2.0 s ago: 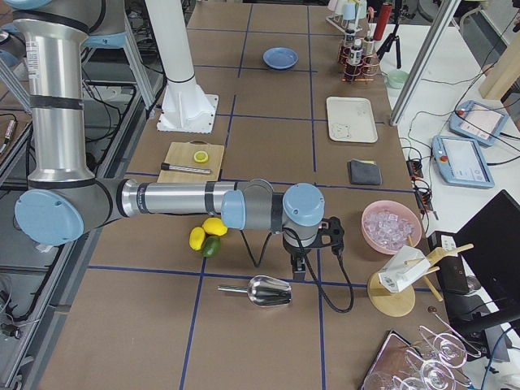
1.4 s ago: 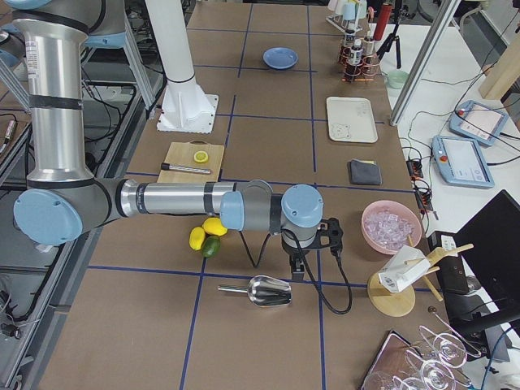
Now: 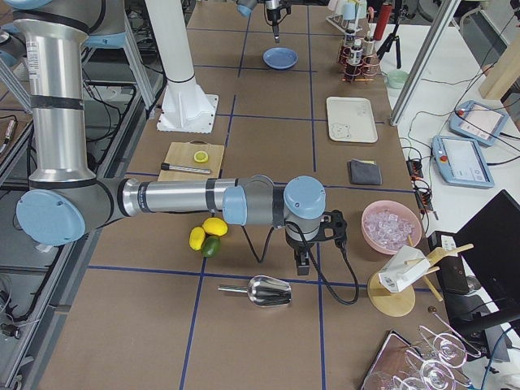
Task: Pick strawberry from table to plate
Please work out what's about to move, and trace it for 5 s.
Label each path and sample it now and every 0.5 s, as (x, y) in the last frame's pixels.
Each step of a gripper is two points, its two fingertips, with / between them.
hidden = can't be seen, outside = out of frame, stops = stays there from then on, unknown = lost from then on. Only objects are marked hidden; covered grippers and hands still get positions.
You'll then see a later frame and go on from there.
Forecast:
blue plate: (280, 58) (280, 58) (280, 58) (281, 58) (287, 57) (292, 57) (286, 83) (277, 104) (273, 112) stops
robot's left gripper: (275, 39)/(276, 43) (279, 45)/(279, 49) (278, 48)/(278, 52) (278, 50)/(278, 51) (276, 49)/(276, 50) (286, 46)/(286, 46) (281, 77)/(282, 77) (266, 99)/(266, 99) (267, 101)/(267, 101) (270, 95)/(272, 98) (278, 75)/(283, 81)
robot's right gripper: (297, 238)/(301, 268) (297, 238)/(301, 268) (297, 238)/(301, 268) (297, 238)/(301, 267) (299, 230)/(303, 260) (300, 226)/(302, 255) (302, 205)/(302, 232) (299, 181)/(297, 205) (300, 170)/(297, 193) (295, 171)/(293, 193) (280, 181)/(279, 202)

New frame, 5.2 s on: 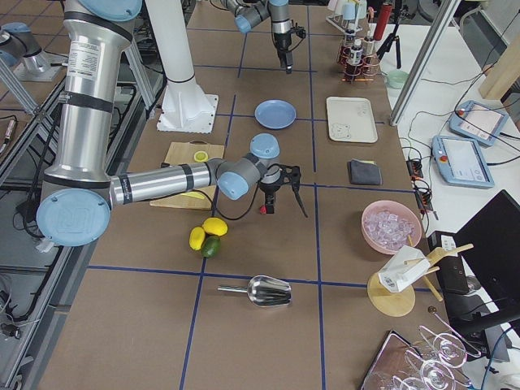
robot's left gripper: (282, 70)/(287, 75) (291, 57)/(297, 63) (292, 56)/(297, 62) (292, 56)/(297, 62) (292, 56)/(297, 62) (292, 56)/(297, 62) (291, 56)/(297, 62) (291, 57)/(296, 63) (294, 52)/(300, 58) (306, 34)/(308, 42) (311, 14)/(309, 25)
robot's right gripper: (274, 190)/(273, 211) (267, 201)/(266, 221) (264, 200)/(263, 220) (262, 199)/(262, 217) (262, 202)/(262, 215) (263, 204)/(262, 216) (264, 205)/(263, 217) (264, 206)/(264, 213) (269, 184)/(269, 191) (281, 124)/(281, 130) (276, 102)/(275, 107)

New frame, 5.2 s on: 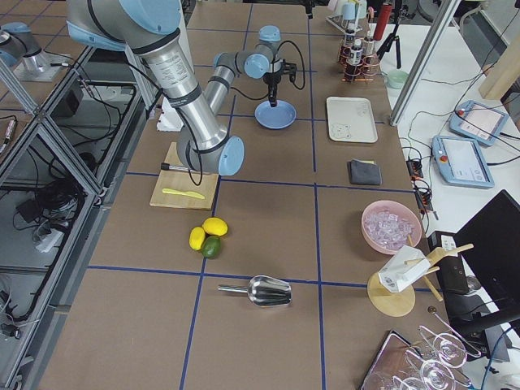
robot's left gripper: (312, 8)/(309, 19) outside/(308, 6) outside/(308, 4) outside/(308, 4) outside/(308, 4) outside/(308, 3) outside outside/(291, 1) stops
robot's right gripper: (274, 102)/(273, 107) (276, 104)/(276, 109) (278, 108)/(278, 112) (279, 108)/(278, 112) (279, 104)/(278, 114) (284, 98)/(283, 110) (296, 116)/(299, 132) (305, 164)/(312, 185) (297, 218)/(303, 244) (285, 248)/(289, 278) (286, 260)/(290, 290)

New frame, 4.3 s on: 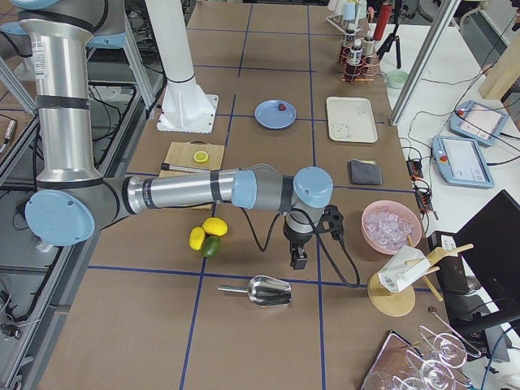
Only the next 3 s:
robot's right gripper: (287, 240)/(292, 269) (284, 260)/(289, 290) (289, 257)/(291, 287) stops

